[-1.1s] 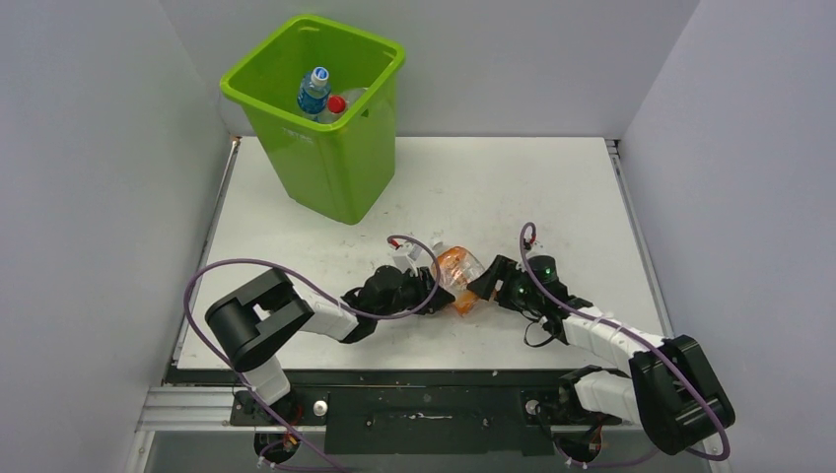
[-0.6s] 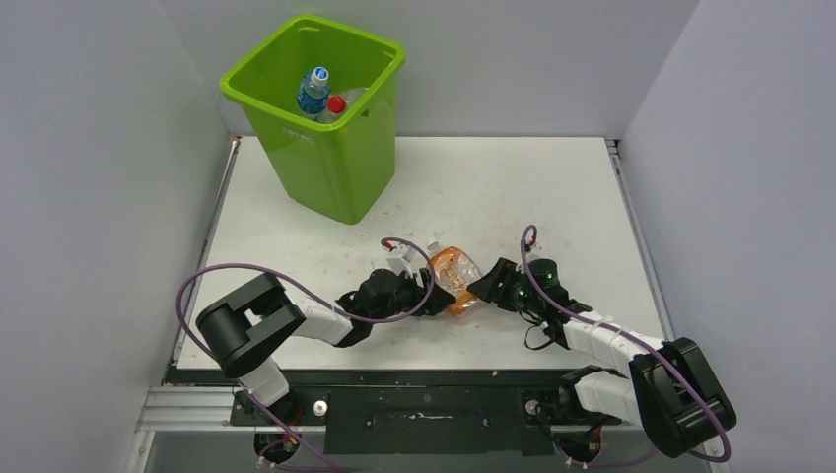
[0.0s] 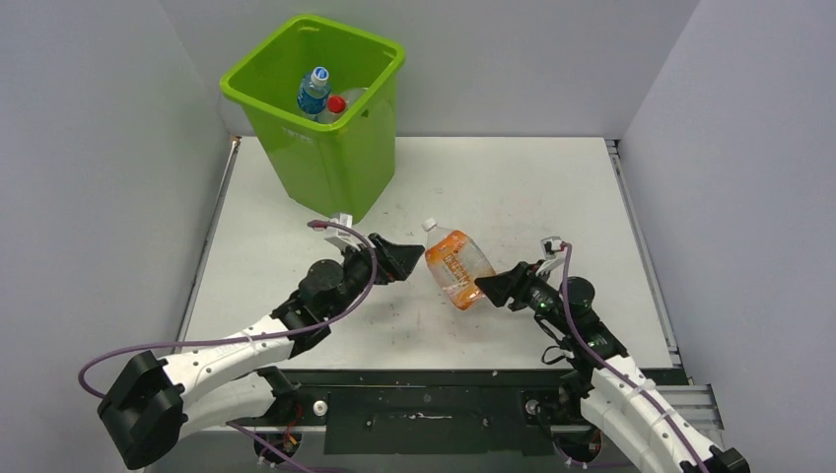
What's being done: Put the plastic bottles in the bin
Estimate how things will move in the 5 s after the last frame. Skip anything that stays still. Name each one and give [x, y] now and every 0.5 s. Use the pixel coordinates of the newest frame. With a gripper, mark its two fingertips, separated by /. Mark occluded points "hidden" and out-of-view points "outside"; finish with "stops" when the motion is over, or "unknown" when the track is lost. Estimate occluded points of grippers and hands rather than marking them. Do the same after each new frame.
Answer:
clear bottle with orange label: [456, 265] [429, 214] [401, 163] [344, 81] hidden [306, 89] [298, 101] hidden [294, 106] stops
bottle with blue label: [312, 95] [312, 95] [312, 95] [312, 95] [329, 86] [332, 96] [327, 101] hidden [325, 102] stops
robot's left gripper: [397, 248]/[422, 246] [406, 227]/[431, 227] [426, 227]/[432, 228] [291, 45]/[304, 44] [259, 17]/[275, 15] [272, 31]/[287, 29] [269, 18]/[321, 13] [291, 23]/[346, 24] [245, 157]/[295, 147] [267, 256]/[311, 248] [273, 266]/[313, 259]
robot's right gripper: [478, 280]/[491, 278] [472, 284]/[483, 278] [468, 286]/[483, 278] [489, 270]/[511, 256] [488, 280]/[514, 269] [486, 281]/[514, 269] [486, 281]/[514, 269] [487, 280]/[515, 269] [504, 241]/[535, 240] [499, 223]/[531, 233] [501, 218]/[533, 232]

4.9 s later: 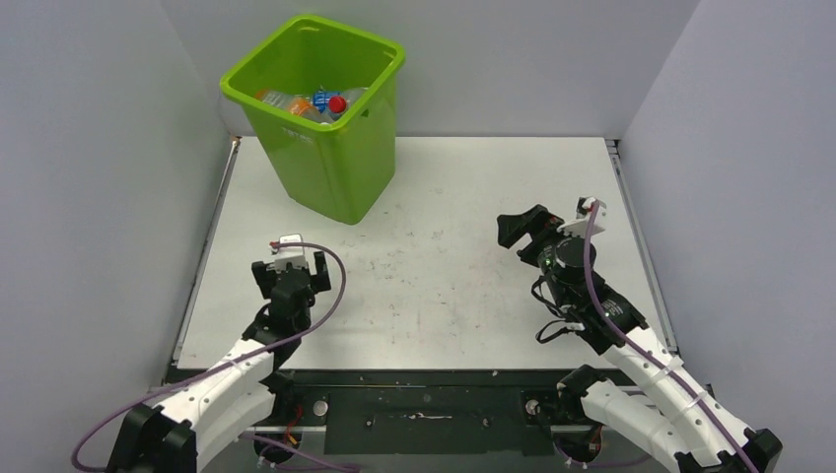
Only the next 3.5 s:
robot's left gripper: [274, 269]/[315, 263] [276, 251]/[315, 248] [262, 250]/[300, 241] stops
robot's right gripper: [500, 217]/[531, 231] [495, 227]/[529, 240] [516, 224]/[551, 238] [547, 234]/[583, 246] [549, 247]/[585, 257] [550, 237]/[585, 246] stops

